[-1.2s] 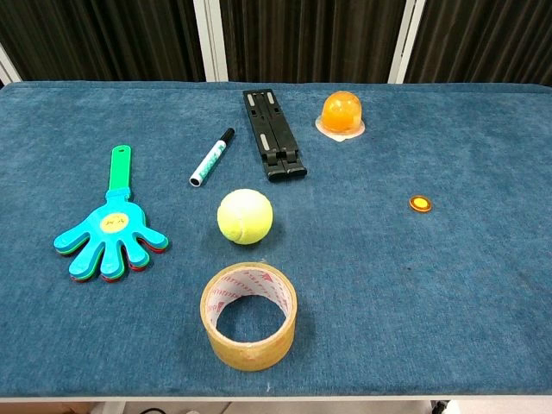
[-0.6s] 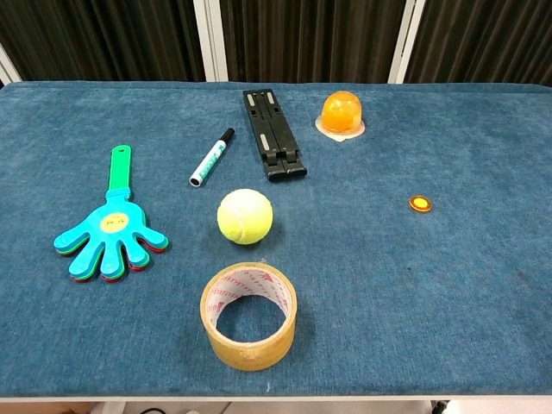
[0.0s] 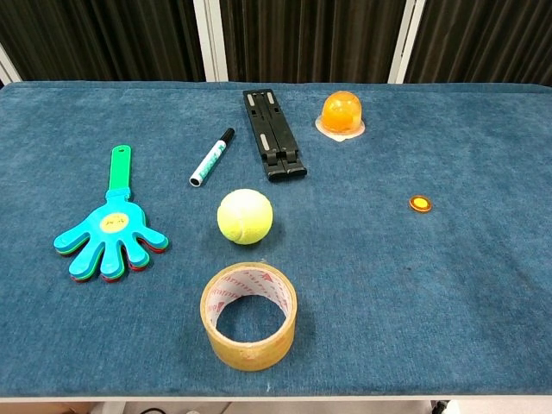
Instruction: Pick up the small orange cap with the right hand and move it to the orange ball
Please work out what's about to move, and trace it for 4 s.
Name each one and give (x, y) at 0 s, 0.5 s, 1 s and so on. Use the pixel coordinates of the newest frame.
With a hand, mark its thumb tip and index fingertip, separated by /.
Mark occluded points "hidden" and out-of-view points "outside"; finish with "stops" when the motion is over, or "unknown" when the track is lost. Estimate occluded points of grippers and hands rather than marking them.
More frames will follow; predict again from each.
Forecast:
small orange cap: (420, 204) (420, 204) (420, 204) (420, 204) (420, 204) (420, 204) (416, 197) (384, 156) (328, 98)
black and silver robot hand: outside (507, 206)/(470, 154) (470, 199)/(448, 166) (441, 203)/(423, 178) (428, 212)/(413, 190) (424, 213)/(413, 194) (416, 207)/(408, 190) (383, 164)/(376, 147) (325, 105)/(318, 88)

